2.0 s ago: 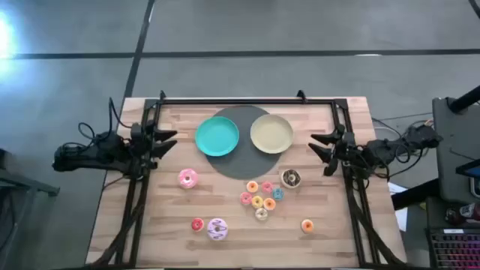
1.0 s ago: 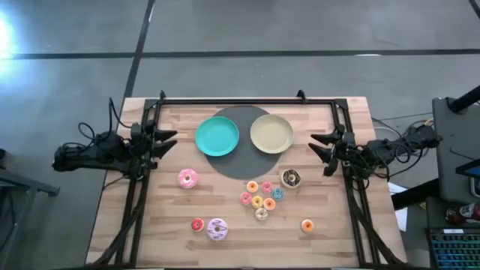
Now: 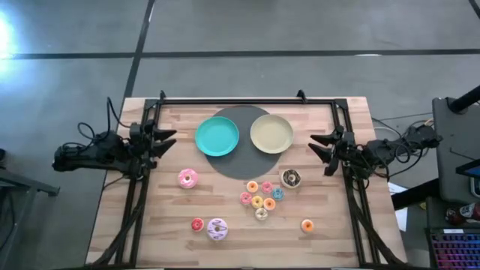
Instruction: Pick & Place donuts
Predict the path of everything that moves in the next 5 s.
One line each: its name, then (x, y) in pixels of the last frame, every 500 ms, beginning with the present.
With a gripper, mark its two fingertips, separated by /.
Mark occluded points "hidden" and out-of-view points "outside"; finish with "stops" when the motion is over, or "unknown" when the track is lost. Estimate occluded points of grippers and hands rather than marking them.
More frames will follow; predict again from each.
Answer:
robot's left gripper: (183, 135)/(184, 142) (193, 152)/(194, 159) (195, 153)/(195, 159) (187, 134)/(191, 139) (196, 155)/(196, 162) (195, 172)/(193, 179) (195, 165)/(193, 172) stops
robot's right gripper: (309, 144)/(310, 138) (304, 147)/(306, 140) (295, 156)/(297, 149) (287, 161)/(289, 153) (288, 164)/(290, 156) (291, 179)/(292, 172) (291, 188)/(292, 178) (289, 190)/(290, 180) (290, 190)/(291, 182) (289, 184)/(290, 183) (287, 177)/(287, 177)

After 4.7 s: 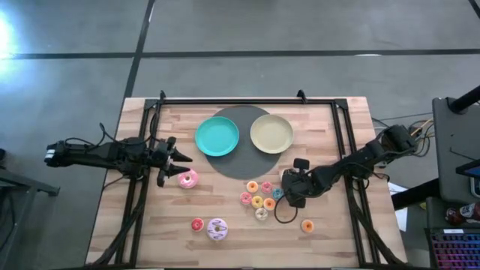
chocolate-drizzled donut: (289, 178) hidden hidden hidden hidden hidden hidden hidden hidden (275, 125) (275, 125)
robot's right gripper: (289, 182)/(289, 182) (285, 169)/(285, 169) (275, 142)/(275, 142) (269, 131)/(270, 130) (270, 128)/(270, 127) (272, 127)/(272, 126) (272, 127)/(272, 126) (272, 130)/(274, 125) stops

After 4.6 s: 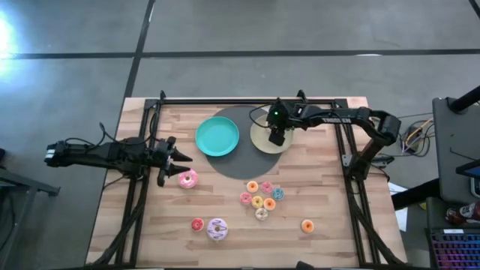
large pink donut: (187, 178) (187, 178) (187, 178) (187, 178) (187, 178) (187, 178) (188, 178) (188, 178) (189, 179) (191, 179) (207, 173)
robot's left gripper: (195, 163)/(194, 170) (193, 171)/(192, 177) (194, 176)/(196, 182) (192, 182)/(194, 189) (187, 182)/(190, 188) (188, 179)/(190, 185) (189, 181)/(191, 187) (187, 181)/(190, 187) (189, 182)/(191, 188) (192, 184)/(192, 186) (206, 178)/(206, 180)
robot's right gripper: (272, 129)/(275, 121) (270, 130)/(273, 122) (280, 137)/(281, 128) (286, 144)/(287, 134) stops

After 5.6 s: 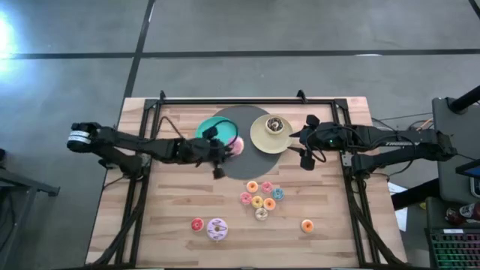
large pink donut: (234, 146) (251, 138) (258, 134) (262, 133) (261, 135) stops
robot's left gripper: (236, 150)/(236, 151) (255, 139)/(256, 140) (264, 134)/(264, 135) (263, 136)/(263, 138) (260, 137)/(260, 139) (260, 135)/(261, 139) (260, 135)/(261, 140) (260, 135)/(261, 141) (262, 134)/(263, 140) (242, 146)/(242, 153) (218, 161)/(219, 169)
robot's right gripper: (288, 147)/(290, 138) (288, 148)/(290, 138) (290, 149)/(291, 140) (291, 152)/(292, 143) (291, 151)/(292, 142) (291, 150)/(292, 142) (290, 150)/(292, 142) (291, 150)/(292, 142) (291, 150)/(292, 143) (289, 154)/(290, 146) (287, 162)/(287, 154)

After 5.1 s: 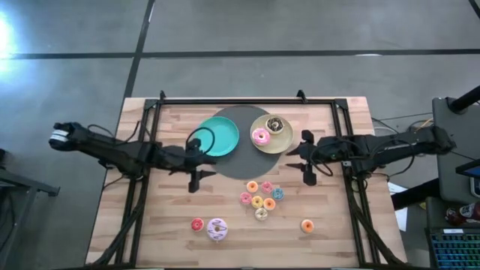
robot's left gripper: (216, 164)/(217, 172) (208, 190)/(207, 197) (200, 214)/(199, 221) (201, 217)/(200, 224) (199, 218)/(199, 226) (214, 215)/(213, 222) (216, 218)/(215, 225) (198, 219)/(198, 226) (199, 219)/(199, 227) (214, 218)/(213, 225) (219, 220)/(217, 228)
robot's right gripper: (286, 165)/(286, 157) (279, 181)/(278, 174) (275, 181)/(275, 173) stops

